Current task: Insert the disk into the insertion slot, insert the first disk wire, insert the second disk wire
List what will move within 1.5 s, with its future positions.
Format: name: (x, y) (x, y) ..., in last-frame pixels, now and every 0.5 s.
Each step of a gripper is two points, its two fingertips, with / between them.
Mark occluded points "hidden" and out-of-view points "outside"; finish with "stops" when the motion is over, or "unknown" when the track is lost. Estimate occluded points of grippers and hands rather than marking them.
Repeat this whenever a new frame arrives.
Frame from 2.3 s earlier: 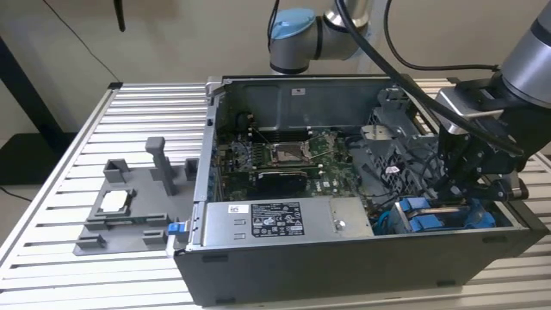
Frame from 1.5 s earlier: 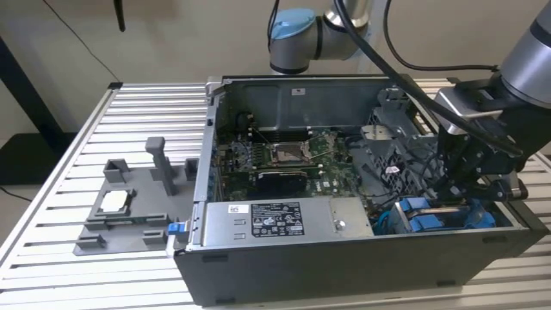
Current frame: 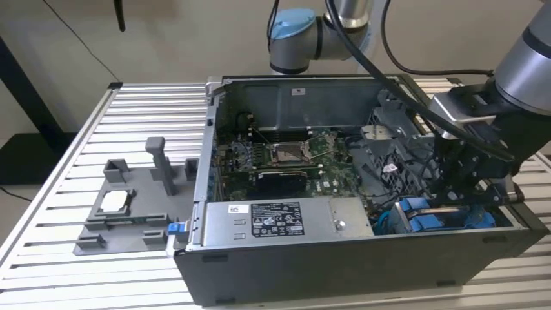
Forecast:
gripper: (437, 194)/(440, 199) (436, 189)/(444, 201) (440, 184)/(447, 196) (442, 180)/(451, 192)

